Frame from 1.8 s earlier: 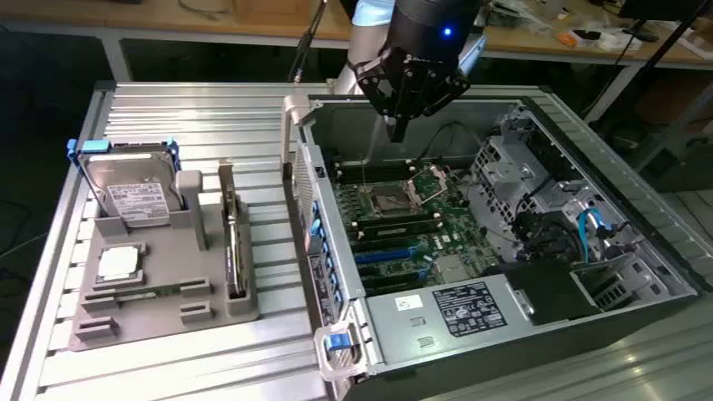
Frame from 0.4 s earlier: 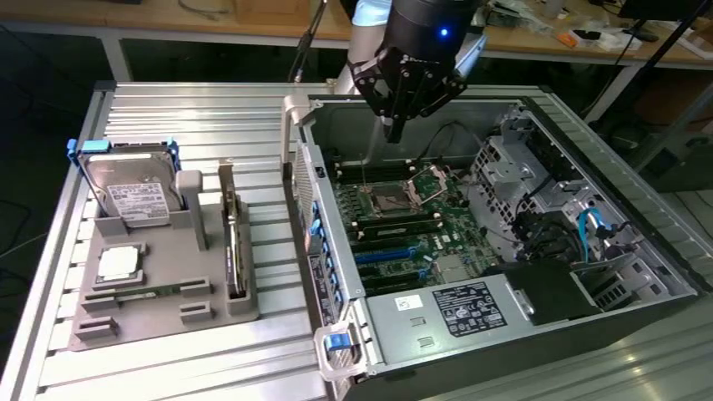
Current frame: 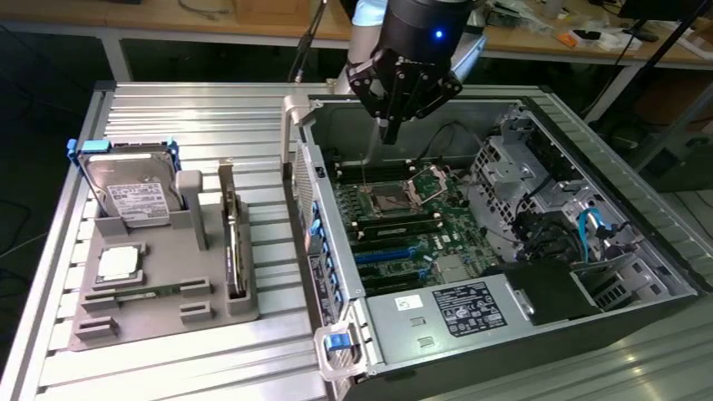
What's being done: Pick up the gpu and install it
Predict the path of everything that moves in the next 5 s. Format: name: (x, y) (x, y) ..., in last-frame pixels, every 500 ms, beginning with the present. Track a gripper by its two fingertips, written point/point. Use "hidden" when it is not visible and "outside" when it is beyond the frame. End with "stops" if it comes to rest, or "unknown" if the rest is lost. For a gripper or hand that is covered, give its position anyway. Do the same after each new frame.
gripper: (388, 134)/(387, 134) (379, 137)/(379, 137) (367, 139)/(367, 139) (355, 141)/(354, 141) (341, 143)/(341, 143) (324, 146)/(324, 146) (306, 149)/(305, 149) (285, 152)/(285, 152) (265, 156)/(264, 156) (247, 159)/(247, 159) (225, 163)/(225, 163)

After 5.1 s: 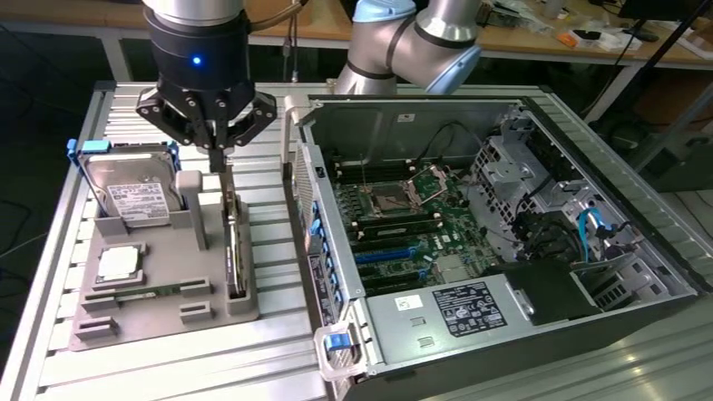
gripper: (222, 164)/(221, 164) (216, 165)/(216, 165) (216, 165)/(216, 165) (216, 165)/(216, 165) (221, 165)/(212, 165) (232, 164)/(200, 164) (244, 162)/(186, 162) (246, 161)/(183, 165) (246, 166)/(184, 172) (246, 172)/(185, 178) (247, 182)/(187, 188)

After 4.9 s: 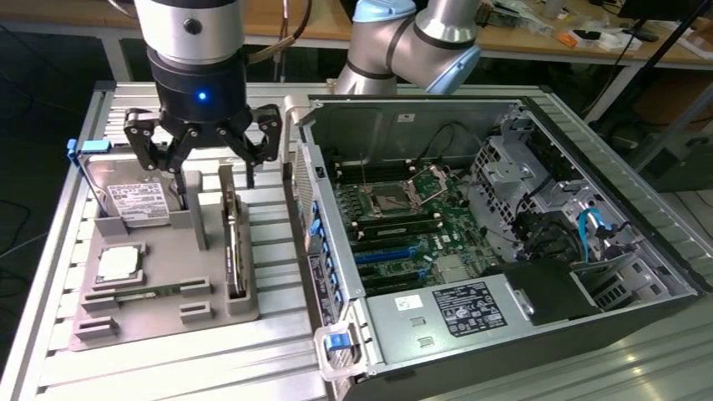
gripper: (247, 179)/(187, 185) (248, 188)/(188, 195) (250, 193)/(191, 200) (251, 199)/(193, 206) (251, 204)/(194, 211) (252, 211)/(196, 218) (252, 216)/(197, 224) (250, 222)/(202, 229) (247, 227)/(206, 233) (249, 234)/(215, 239) (249, 238)/(216, 243)

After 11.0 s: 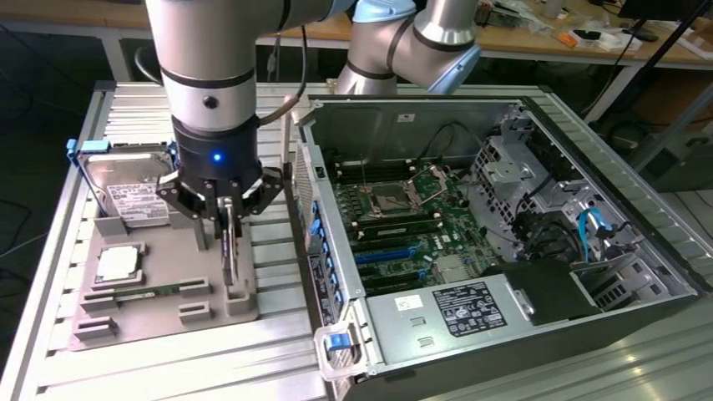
graphics card with metal bracket: (231, 228) (229, 221) (228, 213) (226, 205) (225, 197) (224, 190) (223, 175) (221, 163) (219, 147) (216, 128) (212, 99)
gripper: (237, 228)/(223, 230) (236, 220)/(221, 221) (235, 212)/(220, 213) (234, 203)/(219, 205) (233, 197)/(217, 198) (232, 188)/(216, 189) (231, 177)/(214, 178) (230, 166)/(213, 167) (229, 153)/(211, 154) (227, 134)/(208, 134) (224, 108)/(205, 109)

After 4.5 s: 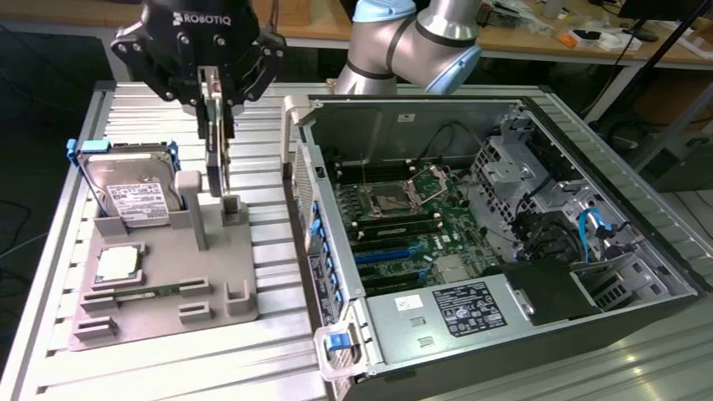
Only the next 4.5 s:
graphics card with metal bracket: (216, 128) (212, 99) (208, 69) (227, 60) (251, 55) (275, 50) (303, 54) (332, 65) (351, 69) (362, 72)
gripper: (227, 134)/(208, 134) (224, 108)/(205, 109) (220, 68)/(198, 68) (217, 38)/(193, 38) (241, 27)/(218, 27) (274, 35)/(252, 34) (306, 47)/(286, 47) (332, 57)/(314, 56) (354, 61)/(336, 61) (369, 62)/(352, 62)

